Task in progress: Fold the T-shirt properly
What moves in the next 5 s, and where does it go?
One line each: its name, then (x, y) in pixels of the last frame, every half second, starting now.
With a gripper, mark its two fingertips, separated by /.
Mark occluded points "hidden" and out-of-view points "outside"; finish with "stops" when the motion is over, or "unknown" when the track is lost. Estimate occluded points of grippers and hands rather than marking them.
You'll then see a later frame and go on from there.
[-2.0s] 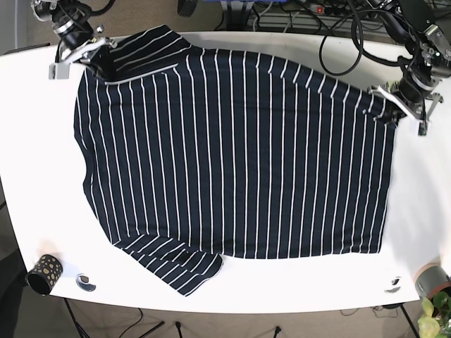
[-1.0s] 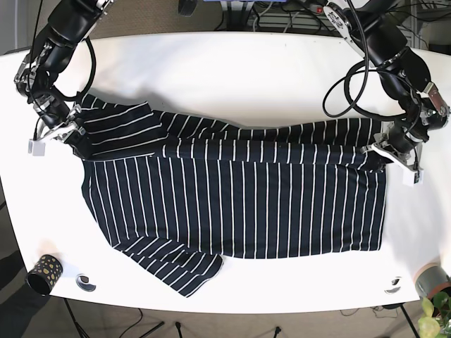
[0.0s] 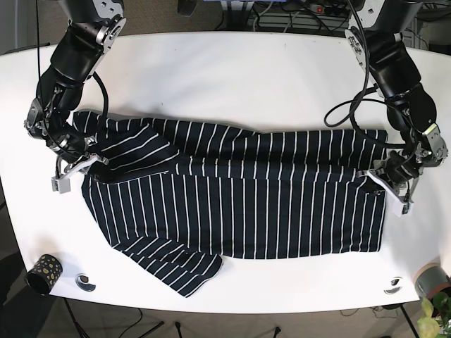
navy T-shirt with white stripes: (226, 194) (226, 194) (226, 194) (226, 194) (226, 194) (226, 194) (227, 191) (228, 185) (230, 178) (232, 160) (231, 133)
robot's left gripper: (375, 192)/(374, 192) (377, 193)/(350, 192) (382, 183)/(352, 176) (399, 158)/(368, 151) (401, 142)/(372, 137) (397, 139)/(369, 136) (386, 150)/(378, 150) (387, 144)/(386, 144) (393, 136)/(392, 136) (397, 112)/(396, 111) (399, 80)/(398, 79)
robot's right gripper: (104, 179)/(103, 179) (113, 181)/(94, 174) (90, 149)/(66, 145) (85, 127)/(69, 125) (87, 127)/(78, 126) (89, 127)/(80, 125) (90, 127)/(81, 126) (85, 122)/(82, 122) (80, 114)/(78, 114) (79, 92)/(76, 92) (77, 66)/(74, 66)

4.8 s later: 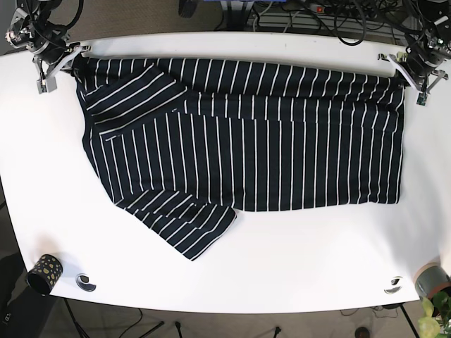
navy T-shirt with white stripes: (233, 142) (230, 128) stops
robot's left gripper: (400, 90)/(399, 90) (402, 78)/(394, 75) (421, 84)/(399, 78) (407, 98)/(386, 92) (395, 86)/(374, 79) (411, 93)/(390, 86) (413, 132)/(391, 125) (406, 171)/(385, 170) (397, 190)/(375, 190) (394, 190)/(372, 190) (400, 188)/(378, 190)
robot's right gripper: (82, 74)/(79, 74) (81, 63)/(70, 63) (74, 74)/(49, 72) (90, 84)/(63, 86) (119, 86)/(94, 88) (95, 91)/(71, 92) (95, 116)/(69, 119) (97, 158)/(72, 160) (107, 192)/(82, 192) (123, 188)/(100, 188) (126, 187)/(119, 188)

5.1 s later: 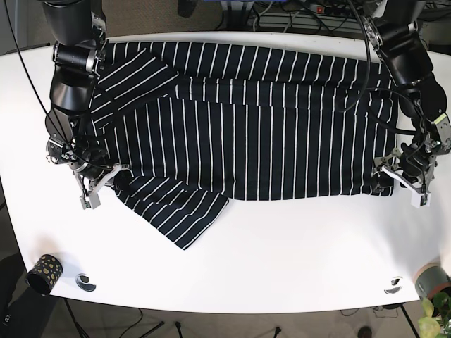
navy T-shirt with white stripes: (228, 129) (228, 129) (228, 129) (229, 131) (228, 142) (226, 139) (224, 129) (222, 115) (222, 108) stops
robot's left gripper: (404, 191)/(378, 193) (405, 195)/(378, 202) (399, 189)/(378, 195) (387, 197)/(386, 197) (387, 212)/(386, 212) (395, 200)/(395, 200) (407, 186)/(406, 186) (411, 159)/(410, 159) (416, 139)/(416, 139) (427, 130)/(401, 131) (397, 167)/(370, 164)
robot's right gripper: (124, 187)/(121, 187) (125, 186)/(122, 187) (124, 187)/(121, 187) (122, 195)/(119, 195) (116, 204)/(113, 205) (108, 192)/(105, 193) (97, 178)/(94, 179) (88, 155)/(85, 156) (98, 118)/(94, 119) (95, 109)/(60, 113) (116, 152)/(83, 157)

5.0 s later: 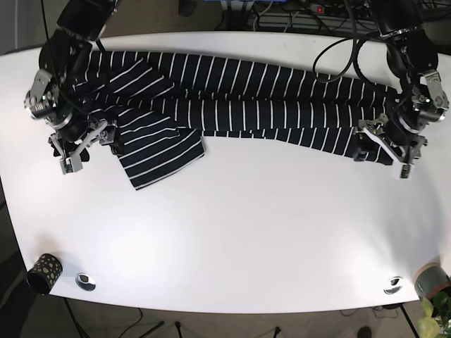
navy T-shirt with white stripes: (221, 108) (221, 108) (221, 108) (222, 107) (223, 105) (225, 103) (225, 102) (226, 105) (227, 112) (228, 119) (228, 125)
robot's left gripper: (392, 167)/(365, 163) (372, 144)/(346, 139) (375, 136)/(349, 130) (375, 135)/(349, 129) (374, 130)/(348, 125) (386, 128)/(360, 125) (386, 128)/(361, 126) (386, 128)/(361, 125) (384, 155)/(358, 152) (371, 135)/(346, 132) (381, 136)/(358, 137)
robot's right gripper: (117, 154)/(85, 159) (129, 161)/(101, 165) (143, 161)/(123, 164) (145, 161)/(135, 163) (134, 168)/(134, 168) (105, 142)/(104, 142) (106, 113)/(105, 113) (89, 93)/(75, 92) (102, 100)/(75, 100) (129, 97)/(105, 98) (138, 128)/(115, 129)

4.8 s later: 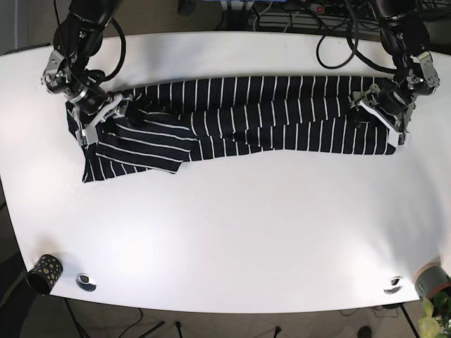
navy T-shirt with white stripes: (228, 123) (228, 127) (228, 131) (228, 132) (229, 131) (226, 132) (207, 135) (192, 136) stops
robot's left gripper: (378, 128)/(354, 127) (377, 141)/(354, 139) (415, 140)/(391, 146) (411, 129)/(390, 135) (403, 125)/(384, 132) (386, 129)/(382, 129) (306, 134)/(301, 131) (261, 145)/(256, 141) (252, 147)/(236, 136) (213, 165)/(190, 145) (275, 151)/(251, 134)
robot's right gripper: (137, 121)/(114, 122) (137, 128)/(114, 130) (137, 129)/(114, 130) (137, 129)/(114, 130) (137, 129)/(114, 130) (137, 129)/(114, 130) (139, 129)/(116, 130) (139, 129)/(116, 130) (139, 131)/(116, 132) (139, 131)/(116, 132) (136, 145)/(111, 148)

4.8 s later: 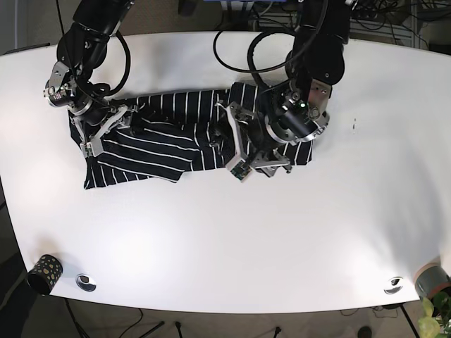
navy T-shirt with white stripes: (189, 134) (189, 134) (190, 134) (192, 135) (193, 136) (177, 140) (161, 147) (163, 150) (169, 149) (170, 148) (172, 146)
robot's left gripper: (237, 166)/(215, 146) (294, 136)/(276, 124) (308, 154)/(290, 144) (315, 159)/(297, 149) (313, 141)/(296, 131) (296, 151)/(279, 142) (239, 153)/(223, 145) (231, 151)/(215, 145) (231, 151)/(215, 144) (231, 151)/(215, 144) (246, 164)/(230, 159)
robot's right gripper: (138, 133)/(113, 135) (100, 159)/(78, 157) (81, 159)/(65, 150) (103, 150)/(87, 143) (108, 147)/(102, 145) (92, 160)/(90, 160) (111, 172)/(110, 173) (153, 162)/(151, 162) (176, 167)/(174, 168) (198, 156)/(170, 170) (189, 154)/(158, 171)

